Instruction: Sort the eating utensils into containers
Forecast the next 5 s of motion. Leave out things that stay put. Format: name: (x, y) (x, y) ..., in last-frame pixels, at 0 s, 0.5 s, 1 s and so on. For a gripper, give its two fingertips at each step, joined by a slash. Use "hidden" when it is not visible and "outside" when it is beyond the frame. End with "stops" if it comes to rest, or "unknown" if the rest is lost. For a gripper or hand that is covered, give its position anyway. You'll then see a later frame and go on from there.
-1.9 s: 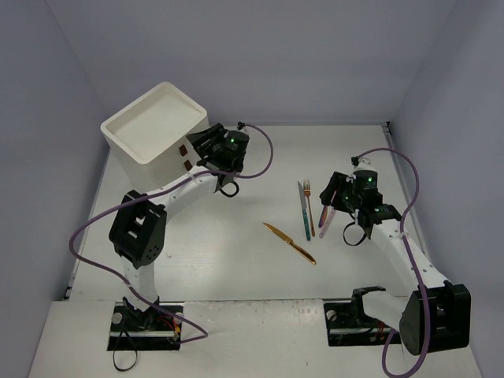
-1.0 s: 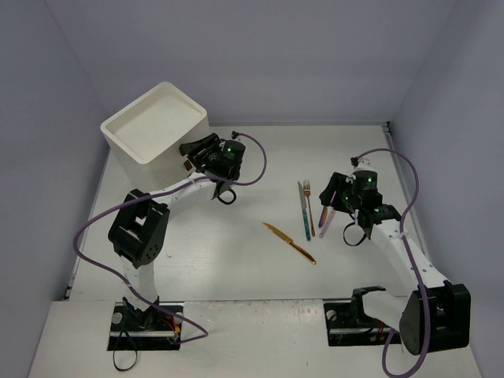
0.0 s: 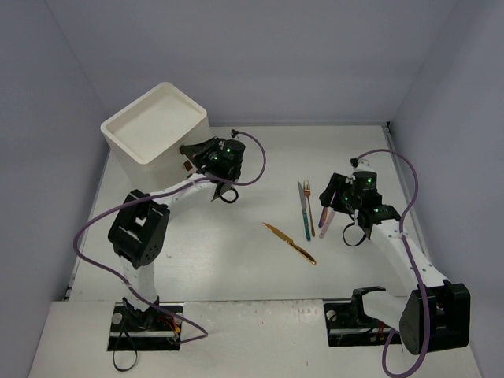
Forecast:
white top drawer with brown tab: (172, 150) (180, 153) (187, 156) (191, 158) stops
copper fork: (310, 207) (310, 207) (310, 207) (310, 207) (310, 207) (312, 202) (299, 174) (281, 170) (272, 178) (264, 177) (235, 167)
left gripper: (180, 148)/(182, 152) (180, 154)/(188, 144) (180, 160)/(194, 136) (175, 166)/(196, 143) (164, 170)/(192, 169) (174, 172)/(202, 171) (199, 173)/(226, 172) (233, 175)/(258, 174) (253, 174)/(273, 172) (260, 177)/(267, 177) (232, 167)/(238, 167)
right gripper: (320, 198)/(333, 208) (318, 201)/(332, 209) (316, 204)/(331, 210) (313, 205)/(326, 209) (307, 203)/(316, 204) (309, 196)/(314, 197) (298, 167)/(302, 170) (280, 163)/(284, 167) (274, 169)/(277, 173) (270, 170)/(277, 177) (266, 171)/(286, 186)

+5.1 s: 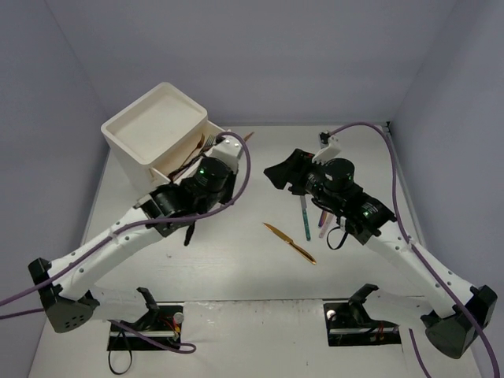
white top drawer with brown tab: (191, 158) (191, 158) (191, 158) (191, 158) (191, 158) (191, 158) (191, 158) (190, 157) (184, 155) (174, 150) (172, 150)
copper fork: (227, 164) (196, 156) (193, 158) (192, 158) (192, 158) hidden hidden hidden hidden hidden hidden
left gripper: (224, 164)/(231, 164) (193, 155)/(199, 157) (189, 155)/(196, 160) (187, 152)/(199, 160) (188, 149)/(206, 159) (197, 143)/(219, 151) (206, 137)/(232, 143) (218, 141)/(240, 147) (215, 140)/(233, 146) (206, 138)/(224, 142) (206, 141)/(225, 147)
right gripper: (265, 171)/(289, 189) (275, 177)/(299, 196) (281, 183)/(303, 201) (283, 184)/(305, 202) (283, 185)/(305, 203) (283, 186)/(305, 204) (283, 187)/(305, 205) (284, 190)/(306, 207) (287, 190)/(309, 207) stops

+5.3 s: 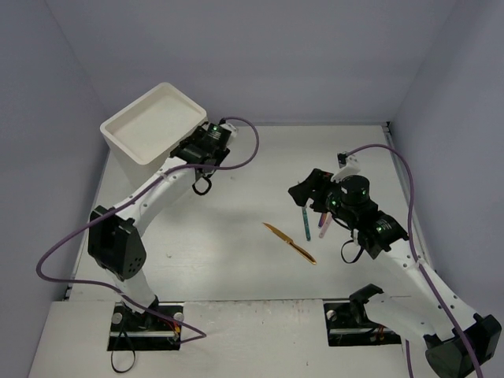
white middle drawer with brown tab: (178, 164) (178, 164) (178, 164) (178, 164) (178, 164) (181, 165) (191, 170) (197, 173) stops
left gripper: (206, 143)/(228, 150) (190, 157)/(204, 169) (184, 162)/(193, 174) (184, 162)/(192, 173) (184, 163)/(188, 168) (187, 165)/(190, 170) (204, 176)/(207, 180) (213, 181)/(216, 188) (209, 178)/(218, 187) (196, 168)/(217, 170) (195, 174)/(220, 173)
right gripper: (288, 191)/(310, 207) (291, 194)/(313, 210) (291, 196)/(314, 212) (291, 197)/(314, 213) (292, 198)/(314, 213) (292, 198)/(314, 213) (293, 199)/(316, 215) (293, 198)/(317, 215) (296, 195)/(319, 212) (299, 187)/(322, 204) (294, 202)/(315, 210)

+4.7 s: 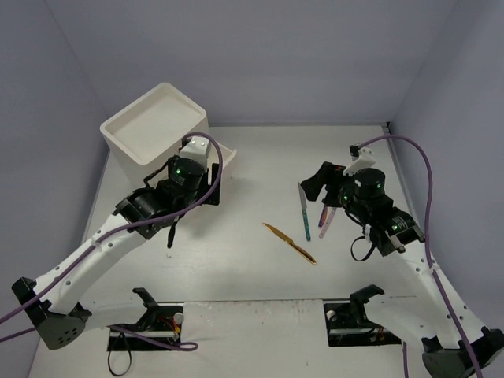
gold knife: (290, 243) (290, 243) (286, 243) (281, 244) (277, 236) (279, 214) (291, 208) (290, 208) (288, 208) (284, 209) (281, 209)
left gripper: (191, 164)/(216, 164) (194, 177)/(220, 176) (189, 178)/(215, 178) (188, 179)/(214, 179) (187, 181)/(213, 181) (194, 184)/(220, 184) (213, 193)/(239, 194) (201, 193)/(227, 195) stops
right gripper: (301, 184)/(324, 202) (289, 220)/(309, 223) (282, 242)/(296, 240) (278, 245)/(287, 242) (275, 238)/(281, 236) (274, 215)/(281, 215) (271, 204)/(287, 208) (276, 220)/(294, 220) (280, 218)/(295, 217) (280, 214)/(291, 213) (278, 213)/(288, 212)

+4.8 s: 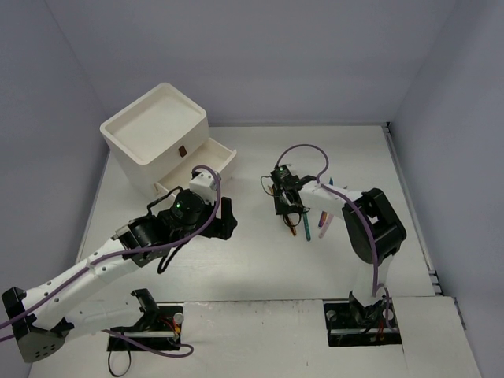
gold knife: (282, 209) (280, 209) (279, 213) (277, 213) (275, 214) (274, 214) (275, 212) (262, 187) (218, 160) (200, 168) (198, 175)
left gripper: (200, 196)/(226, 198) (202, 196)/(228, 198) (216, 199)/(241, 202) (211, 199)/(236, 201) (204, 199)/(229, 202) (203, 200)/(229, 203) (210, 199)/(235, 203) (187, 196)/(214, 197) (137, 197)/(165, 196) (129, 202)/(158, 202) (135, 204)/(163, 205)
right gripper: (278, 213)/(289, 212) (278, 213)/(287, 212) (277, 216)/(287, 215) (271, 220)/(284, 218) (272, 221)/(283, 219) (273, 220)/(281, 218) (274, 216)/(280, 215) (259, 191)/(264, 193) (214, 163)/(218, 167) (192, 163)/(200, 170) (205, 162)/(219, 168)

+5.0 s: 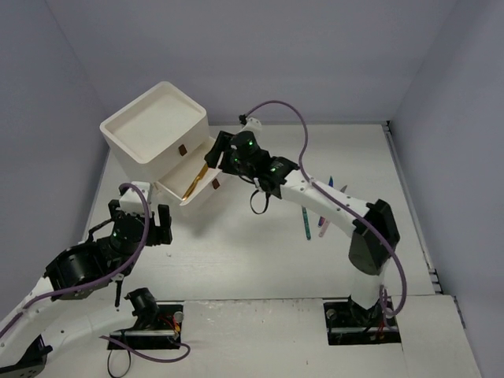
knife with teal handle: (304, 211) (304, 211) (304, 211) (302, 211) (283, 195) (246, 170) (212, 170) (189, 170) stops
left gripper: (135, 204)/(163, 205) (152, 207)/(179, 210) (157, 209)/(184, 213) (160, 210)/(187, 213) (157, 209)/(184, 212) (148, 208)/(176, 210) (140, 211)/(167, 212) (135, 212)/(163, 213) (141, 210)/(169, 211) (149, 210)/(176, 213) (150, 211)/(178, 214)
right gripper: (206, 161)/(220, 168) (270, 199)/(286, 200) (296, 217)/(310, 217) (298, 217)/(307, 217) (281, 202)/(286, 203) (243, 178)/(249, 181) (207, 170)/(219, 176) (203, 165)/(219, 173) (287, 168)/(303, 175) (329, 202)/(343, 208) (325, 206)/(336, 210)

